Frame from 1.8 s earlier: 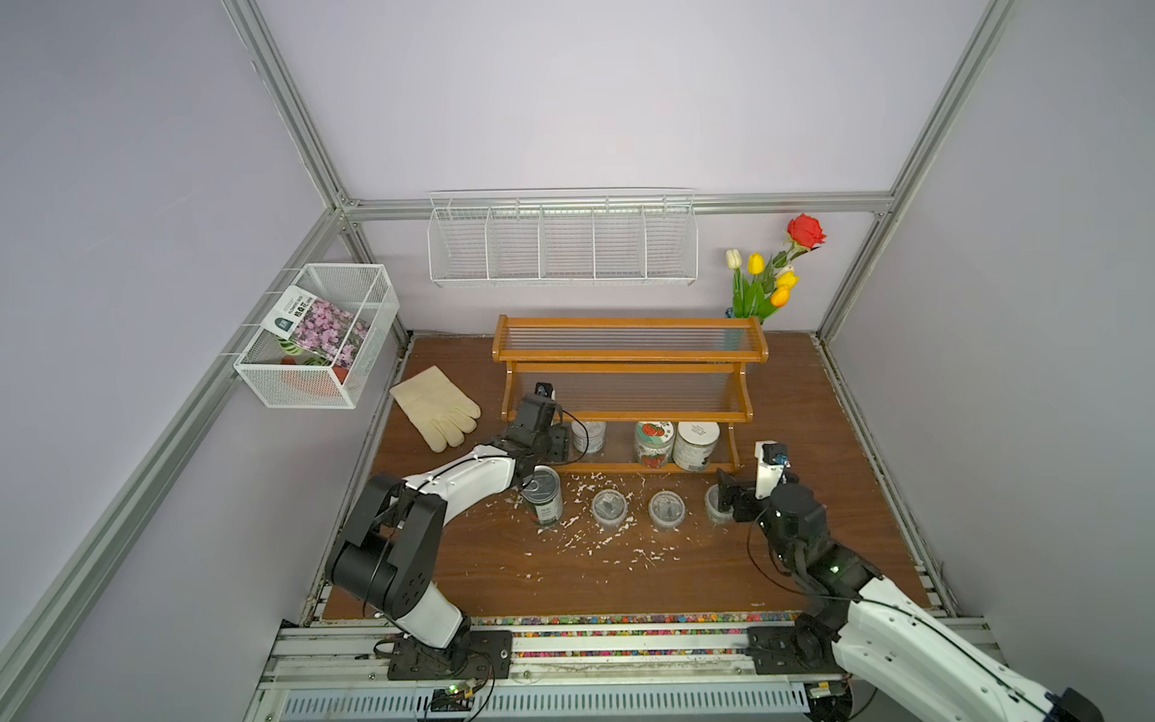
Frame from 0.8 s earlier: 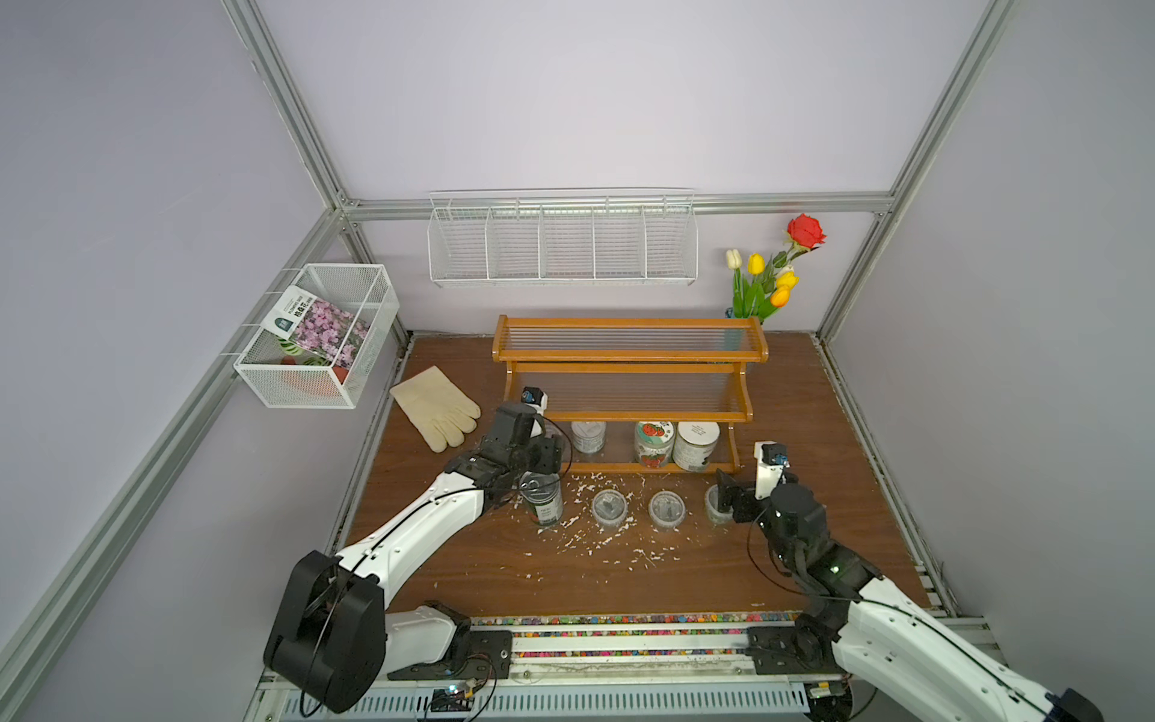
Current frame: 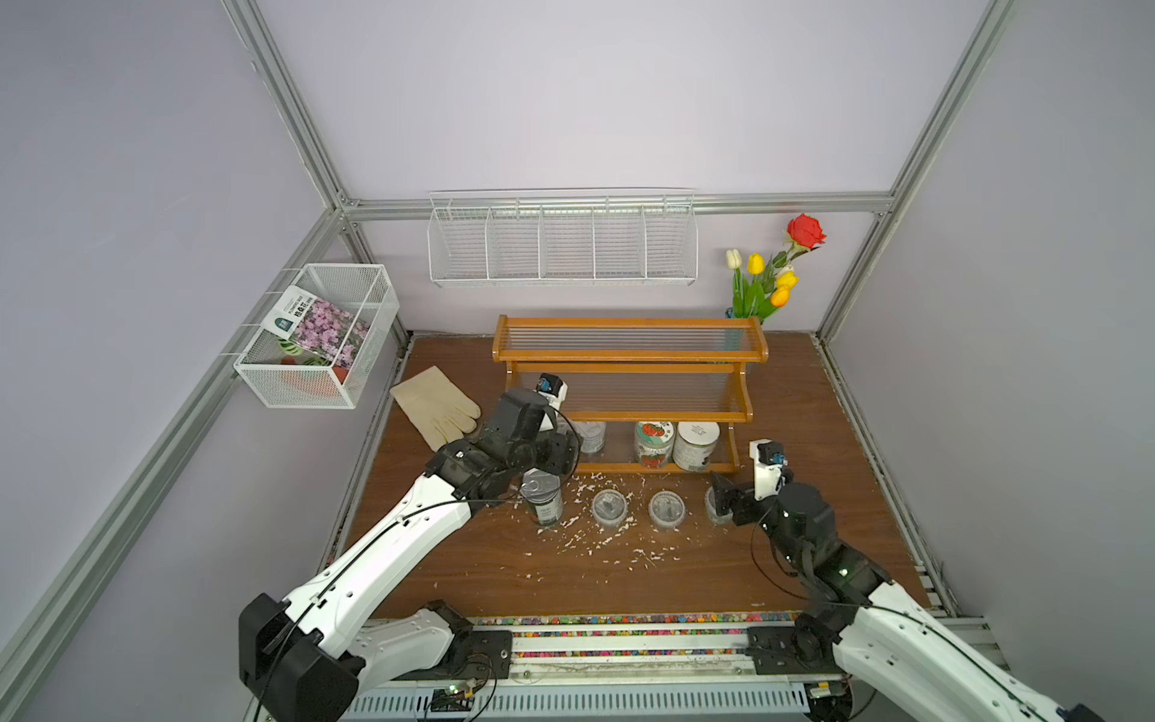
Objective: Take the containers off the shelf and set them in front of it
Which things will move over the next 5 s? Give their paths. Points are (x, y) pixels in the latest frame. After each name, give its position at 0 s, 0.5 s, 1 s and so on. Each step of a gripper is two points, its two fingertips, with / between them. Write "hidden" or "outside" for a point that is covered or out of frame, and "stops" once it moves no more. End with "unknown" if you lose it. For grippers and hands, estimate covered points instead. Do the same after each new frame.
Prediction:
robot's left gripper: (546, 430)/(578, 441) (565, 505)/(599, 517) (536, 544)/(570, 548) (524, 553)/(559, 555) (511, 548)/(558, 549) (497, 494)/(546, 493) (491, 451)/(537, 447) (499, 444)/(542, 441) (498, 458)/(540, 456) (497, 465)/(539, 463) (498, 470)/(539, 469)
robot's right gripper: (713, 472)/(755, 465) (689, 480)/(725, 461) (683, 486)/(717, 464) (680, 486)/(715, 462) (680, 486)/(714, 462) (631, 495)/(661, 466) (583, 468)/(620, 449) (568, 444)/(607, 432) (567, 427)/(605, 419) stops

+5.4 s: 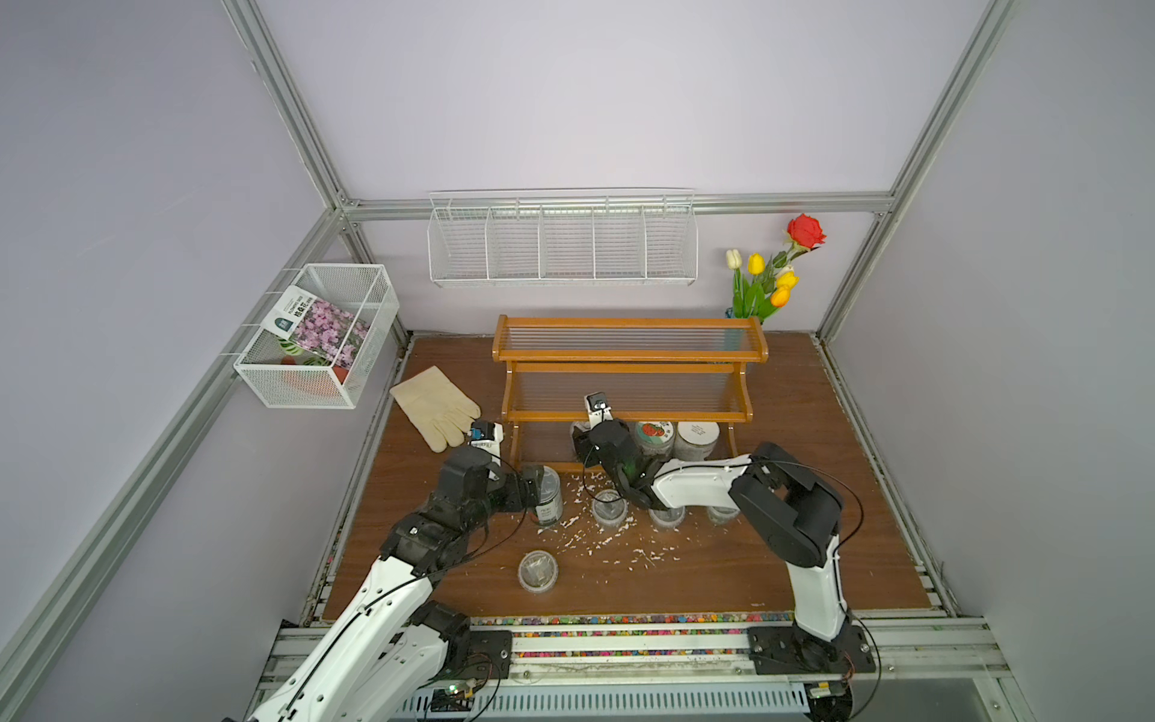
silver-lidded can: (588, 435) (587, 435) (586, 435) (585, 435) (596, 445) (603, 486) (608, 562) stops
robot's right gripper: (576, 428)/(604, 420) (573, 435)/(610, 423) (565, 434)/(603, 423) (570, 432)/(599, 423) (579, 440)/(608, 428) (588, 477)/(616, 455) (599, 583)/(617, 547) (591, 577)/(610, 542) (606, 536)/(637, 498) (640, 449)/(680, 438) (633, 438)/(672, 432)

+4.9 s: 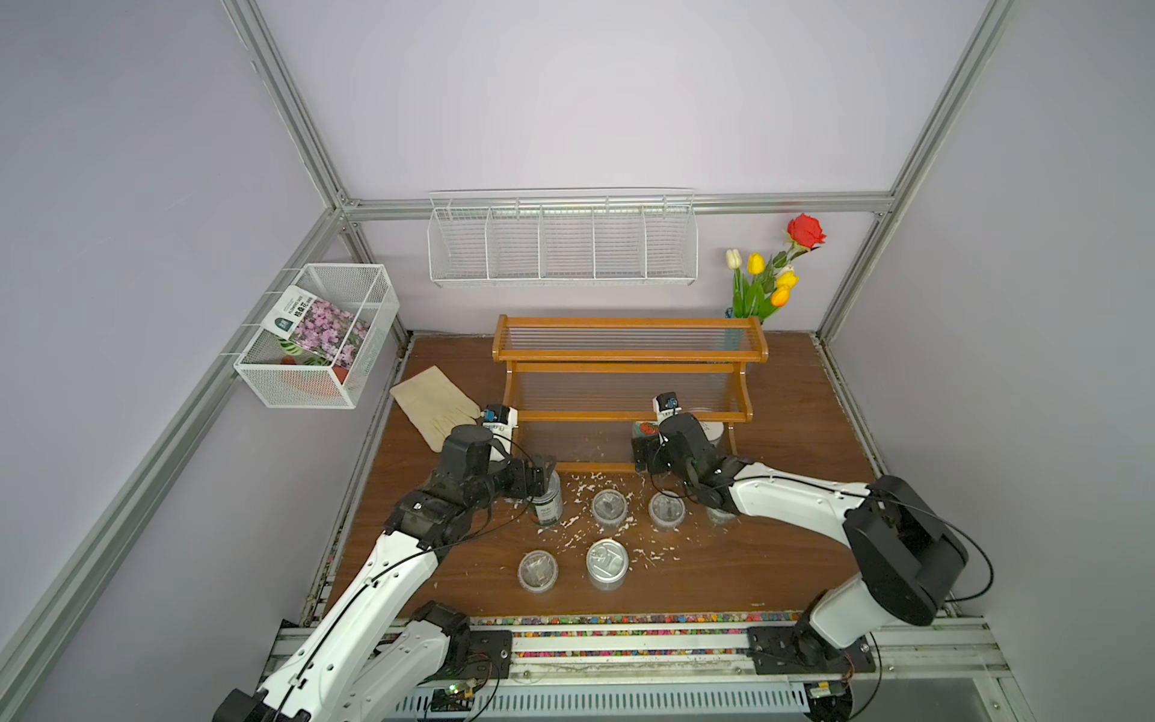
jar with tomato-print lid: (652, 440) (650, 437) (651, 444) (652, 479) (680, 558) stops
robot's left gripper: (513, 457)/(553, 460) (512, 456)/(552, 459) (515, 454)/(554, 456) (520, 452)/(558, 454) (527, 451)/(564, 453) (533, 451)/(569, 453) (534, 445)/(570, 448) stops
robot's right gripper: (634, 441)/(673, 434) (630, 431)/(666, 425) (631, 445)/(665, 435) (630, 481)/(661, 460) (665, 571)/(693, 537) (657, 569)/(686, 538) (650, 566)/(683, 531) (696, 475)/(739, 466) (690, 440)/(730, 435) (685, 428)/(718, 425) (687, 432)/(721, 426)

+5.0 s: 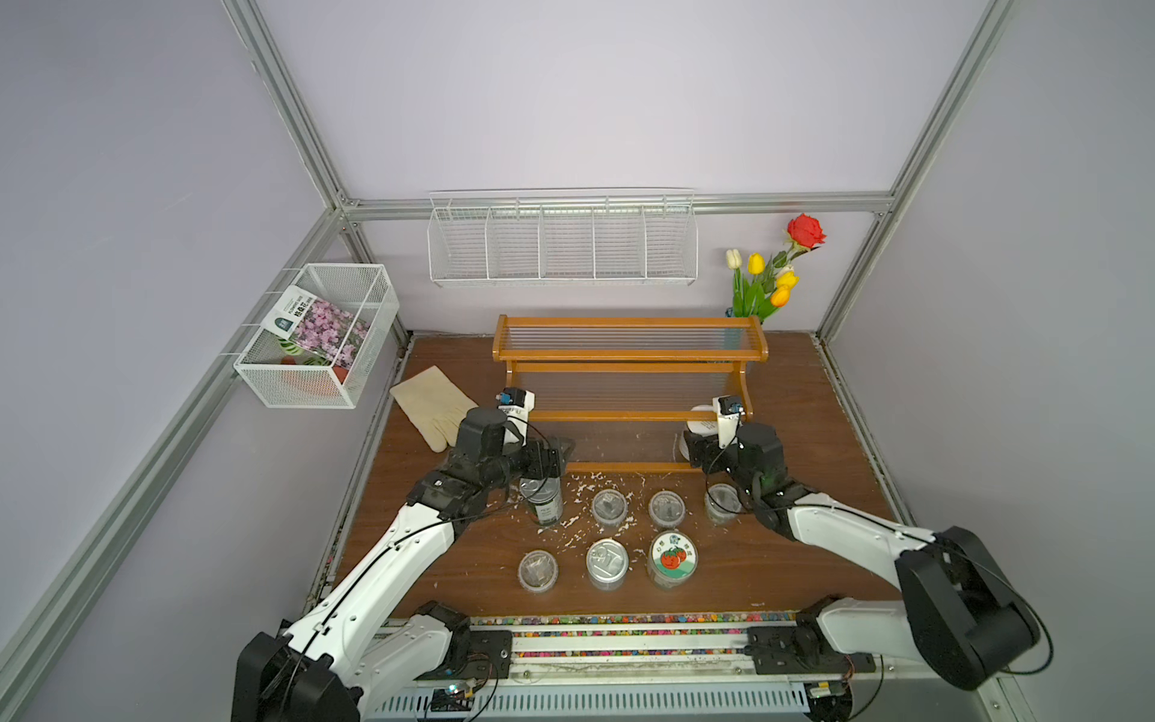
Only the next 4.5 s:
large white canister: (702, 433) (702, 455) (719, 497) (733, 532) (733, 551) stops
robot's left gripper: (536, 441)/(572, 444) (538, 439)/(574, 442) (539, 440)/(575, 442) (539, 440)/(575, 442) (537, 440)/(573, 443) (510, 442)/(551, 441) (443, 449)/(487, 436) (429, 448)/(474, 437) (433, 422)/(477, 415) (436, 429)/(479, 422)
robot's right gripper: (687, 432)/(721, 426) (687, 457)/(720, 445) (690, 501)/(723, 480) (718, 534)/(756, 521) (717, 548)/(757, 542) (717, 533)/(763, 526) (768, 459)/(816, 468) (764, 442)/(807, 451) (755, 424)/(797, 429) (750, 425)/(791, 428)

